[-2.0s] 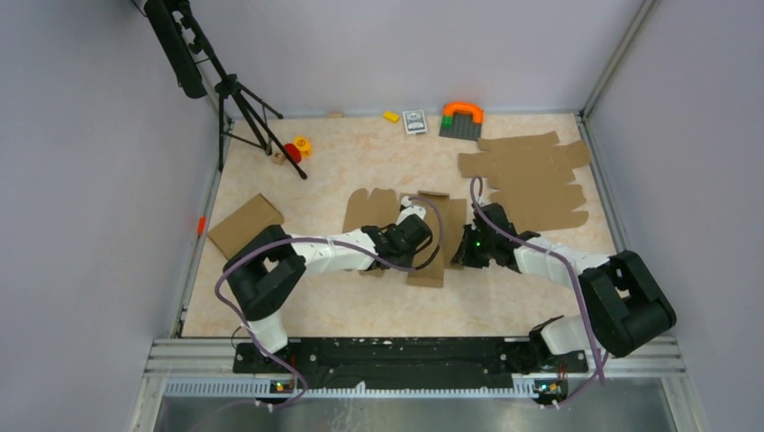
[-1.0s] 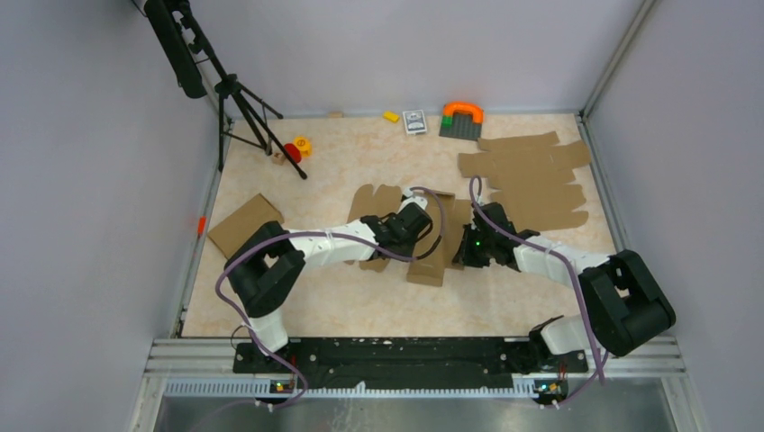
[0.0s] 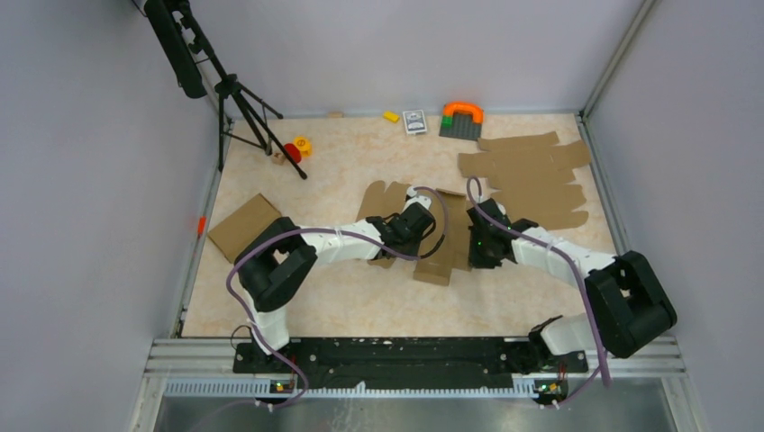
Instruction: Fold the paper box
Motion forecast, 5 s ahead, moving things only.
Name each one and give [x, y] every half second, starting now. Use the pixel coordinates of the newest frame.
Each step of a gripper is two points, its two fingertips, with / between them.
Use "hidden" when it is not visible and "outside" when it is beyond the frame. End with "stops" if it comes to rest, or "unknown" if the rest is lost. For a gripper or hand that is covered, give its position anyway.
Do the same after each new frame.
brown cardboard box blank: [417, 229] [417, 229] [415, 229] [413, 242] [404, 252] [395, 258] [395, 258] [395, 258] [394, 259] [393, 264] [391, 270]
robot's left gripper: [407, 249]/[410, 250] [407, 249]/[410, 250] [406, 249]/[410, 250] [406, 255]/[409, 256] [398, 283]/[401, 285] [394, 257]/[402, 260] [387, 244]/[387, 244] [394, 239]/[394, 239] [413, 251]/[413, 251] [415, 259]/[415, 259] [417, 271]/[417, 271]
robot's right gripper: [470, 265]/[473, 265] [466, 260]/[471, 260] [466, 263]/[471, 263] [465, 267]/[470, 267] [463, 286]/[469, 286] [452, 256]/[466, 256] [449, 219]/[469, 223] [443, 202]/[458, 205] [442, 211]/[447, 211] [445, 223]/[448, 223] [449, 239]/[452, 239]

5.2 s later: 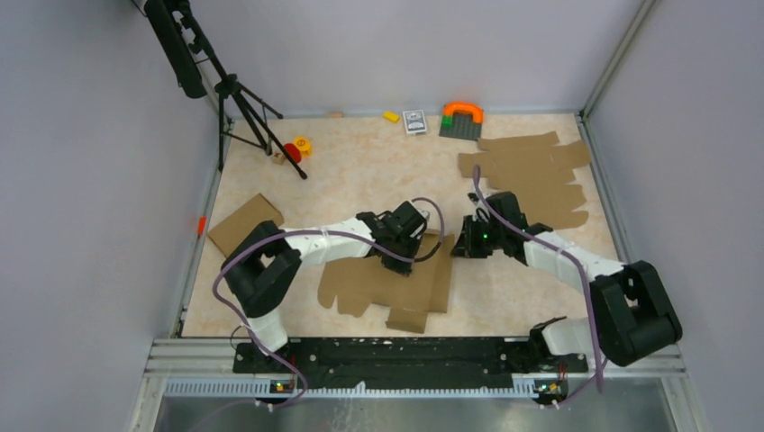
robot's left gripper: [408, 274]/[408, 274] [389, 271]/[389, 271] [362, 270]/[362, 270] [397, 276]/[397, 276] [401, 279]/[401, 279] [400, 275]/[400, 275] [411, 277]/[411, 277] [409, 284]/[409, 284] stops
robot's right gripper: [451, 253]/[452, 253] [449, 249]/[476, 251] [448, 229]/[468, 231] [443, 232]/[456, 231] [448, 237]/[448, 237] [457, 244]/[457, 244] [457, 245]/[459, 245] [448, 249]/[459, 248] [446, 257]/[450, 256] [444, 272]/[456, 272] [451, 274]/[453, 274]

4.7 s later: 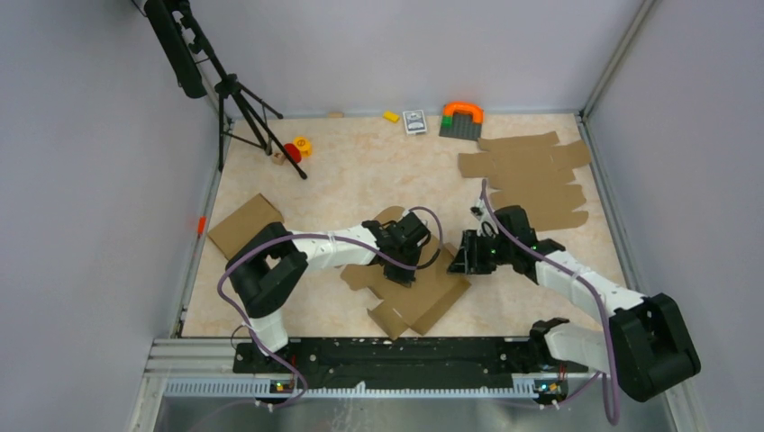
brown cardboard box blank: [403, 267] [403, 267] [403, 267] [403, 267] [404, 268] [407, 270] [408, 271] [412, 273] [415, 275] stops
robot's right gripper: [448, 270]/[455, 270] [454, 278]/[457, 279] [486, 257]/[486, 257] [467, 267]/[467, 267] [456, 273]/[456, 273] [458, 288]/[458, 288] [462, 291]/[462, 291] [453, 299]/[453, 299] [450, 316]/[450, 316] [444, 324]/[444, 324] [435, 324]/[435, 324]

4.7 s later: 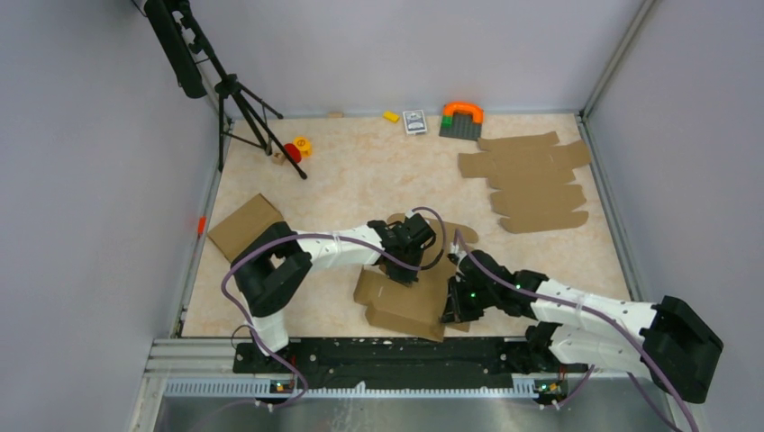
brown cardboard box blank: [418, 277] [419, 278] [420, 279] [413, 273] [396, 259] stops
robot's left gripper: [410, 284]/[410, 284] [410, 284]/[410, 284] [410, 283]/[410, 283] [401, 276]/[401, 276] [390, 270]/[390, 270] [394, 271]/[394, 271] [401, 280]/[401, 280] [391, 266]/[391, 266] [384, 256]/[384, 256] [342, 232]/[359, 231] [352, 248]/[356, 247]
robot's right gripper: [440, 321]/[440, 321] [433, 328]/[433, 328] [425, 334]/[425, 334] [430, 320]/[430, 320] [424, 302]/[424, 302] [423, 297]/[423, 297] [431, 289]/[431, 289] [449, 253]/[449, 253] [454, 247]/[456, 248] [440, 236]/[454, 239] [437, 238]/[453, 240]

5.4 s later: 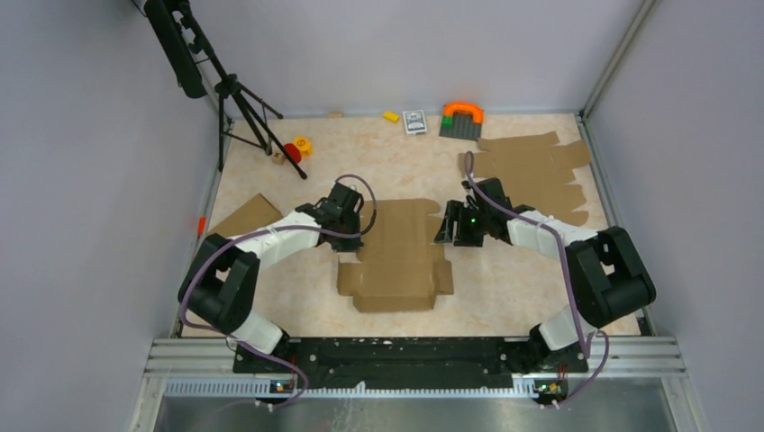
robot's right gripper: [436, 240]/[453, 243] [432, 244]/[447, 247] [430, 249]/[441, 252] [429, 248]/[434, 250] [424, 248]/[428, 250] [435, 248]/[460, 252] [433, 255]/[453, 259] [432, 250]/[455, 255] [432, 251]/[453, 256] [431, 250]/[438, 251] [428, 256]/[432, 257]

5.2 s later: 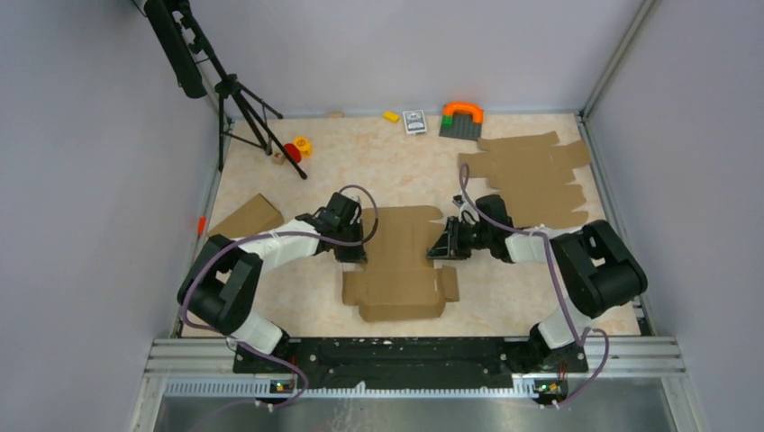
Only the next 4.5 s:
robot's left gripper: [366, 260]/[366, 260] [368, 260]/[373, 260] [375, 258]/[375, 258] [379, 261]/[379, 261] [379, 261]/[379, 261] [384, 279]/[384, 279] [352, 235]/[373, 235] [322, 235]/[350, 230] [337, 243]/[359, 237] [365, 250]/[378, 244]
robot's right gripper: [426, 256]/[428, 256] [423, 258]/[425, 258] [425, 259]/[425, 259] [426, 258]/[426, 258] [422, 242]/[422, 242] [408, 229]/[408, 229] [426, 205]/[452, 202] [448, 274]/[473, 280] [438, 277]/[449, 280] [450, 272]/[456, 273]

